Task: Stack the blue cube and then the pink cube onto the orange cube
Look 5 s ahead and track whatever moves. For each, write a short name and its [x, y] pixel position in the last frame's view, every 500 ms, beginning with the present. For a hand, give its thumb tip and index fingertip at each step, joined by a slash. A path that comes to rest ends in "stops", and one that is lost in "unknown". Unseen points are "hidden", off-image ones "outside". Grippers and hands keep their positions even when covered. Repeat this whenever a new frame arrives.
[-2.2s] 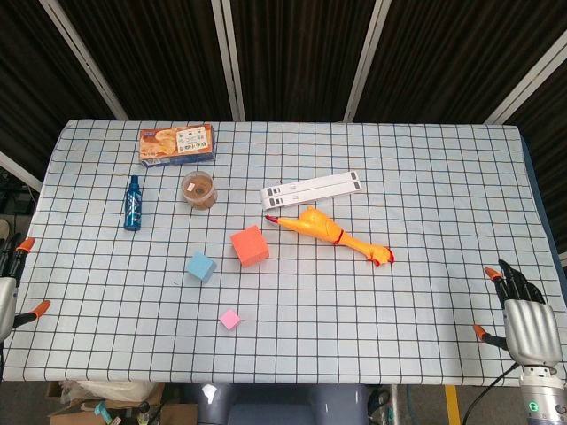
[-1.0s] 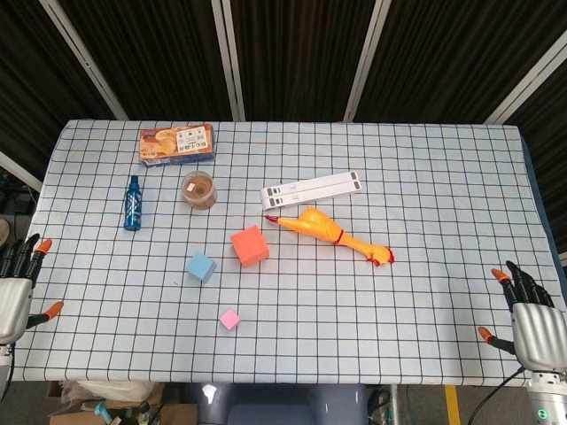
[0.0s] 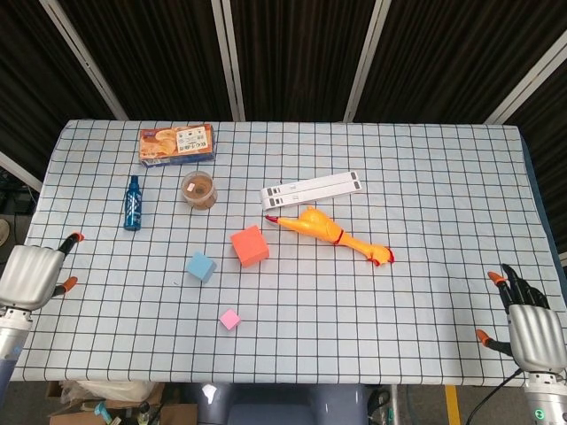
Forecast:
left robot hand: [75, 279]/[82, 237] [113, 278]/[128, 235] [160, 278]/[183, 235] [185, 283]/[207, 245] [187, 277]/[208, 238] [187, 283]/[209, 244] [191, 285]/[211, 250] [192, 285]/[211, 253] [189, 283]/[208, 253] [193, 274]/[213, 243] [212, 258]/[236, 228]

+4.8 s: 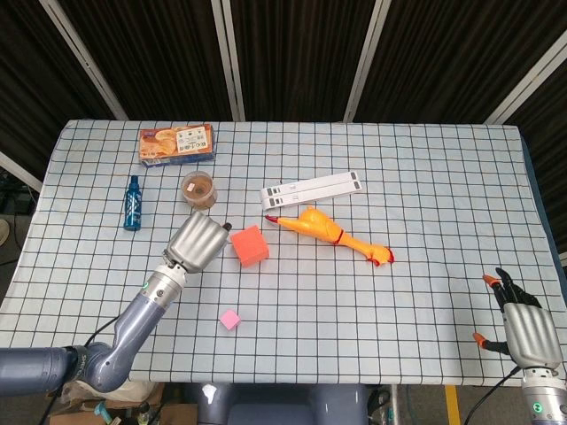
blue cube: hidden hidden [252, 243] [239, 237] [214, 233] [237, 236] [236, 237] [241, 239] [243, 237] [245, 242] [241, 234]
left robot hand: [203, 263]/[227, 232] [231, 248]/[255, 220] [242, 256]/[265, 227] [230, 251]/[250, 220] [211, 250]/[216, 213] [236, 253]/[234, 218] [238, 253]/[229, 220] [245, 255]/[231, 224] [247, 253]/[233, 222] [251, 256]/[235, 227] [244, 248]/[231, 219]

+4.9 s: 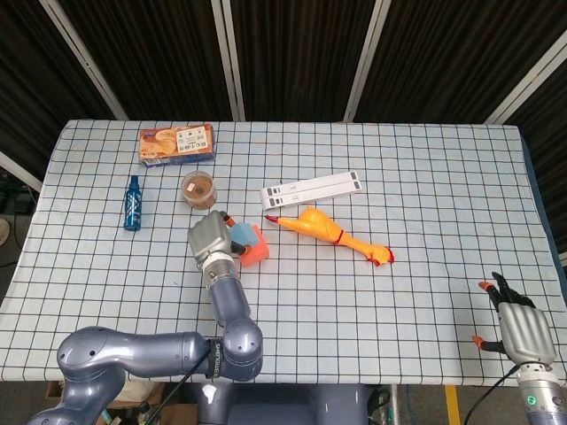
blue cube: [243, 236] [232, 228] hidden [228, 237] [230, 228] [237, 235] [231, 234] [231, 236] [235, 236] hidden [243, 234]
left robot hand: [248, 249]/[231, 221] [229, 244]/[231, 211] [235, 242]/[257, 211] [219, 251]/[241, 218] [220, 243]/[246, 213] [226, 250]/[253, 219] [224, 249]/[239, 216] [226, 251]/[236, 217] [228, 250]/[247, 218] [232, 246]/[260, 218] [230, 245]/[261, 220]
right robot hand: [474, 337]/[480, 284] [475, 337]/[482, 284] [475, 339]/[480, 285] [474, 341]/[479, 288] [473, 342]/[479, 289] [475, 343]/[481, 290] [474, 344]/[479, 291] [473, 344]/[478, 291] [474, 344]/[478, 292] [478, 346]/[483, 294] [481, 348]/[486, 297]

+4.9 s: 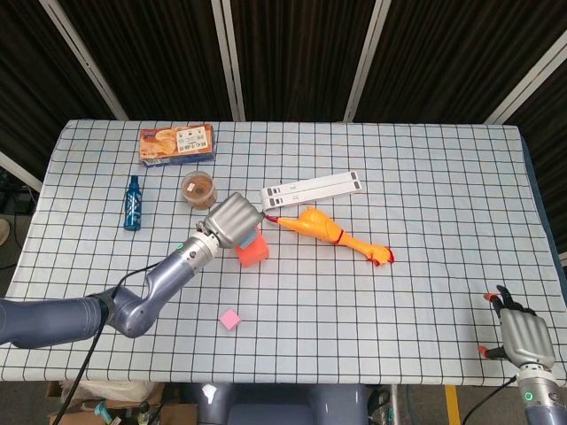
blue cube: [243, 234] [245, 235] [256, 236] [257, 239] [255, 239] [254, 240] [252, 242] [246, 240] stops
left robot hand: [230, 245]/[261, 220] [230, 245]/[261, 221] [241, 245]/[275, 223] [243, 247]/[277, 225] [241, 248]/[276, 226] [240, 249]/[274, 226] [237, 251]/[271, 228] [233, 251]/[267, 227] stops
right robot hand: [480, 348]/[485, 297] [482, 349]/[489, 298] [487, 349]/[495, 300] [491, 350]/[501, 302] stops

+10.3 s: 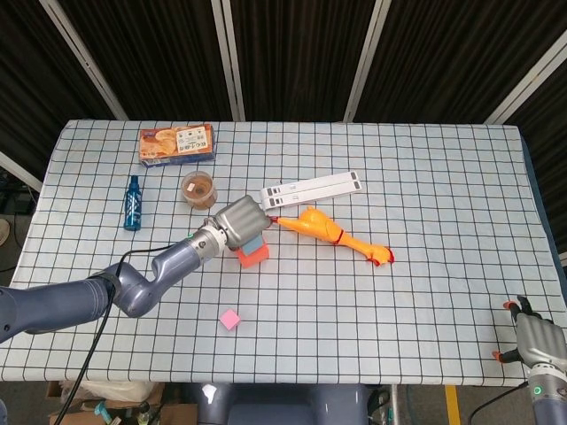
left robot hand: [233, 251]/[270, 223] [232, 246]/[272, 218] [226, 246]/[268, 216] [229, 240]/[268, 203] [217, 256]/[248, 225] [226, 282]/[260, 259] [223, 304]/[257, 282] [212, 316]/[243, 295] [209, 324]/[239, 303] [210, 328]/[241, 306] [213, 329]/[243, 308]

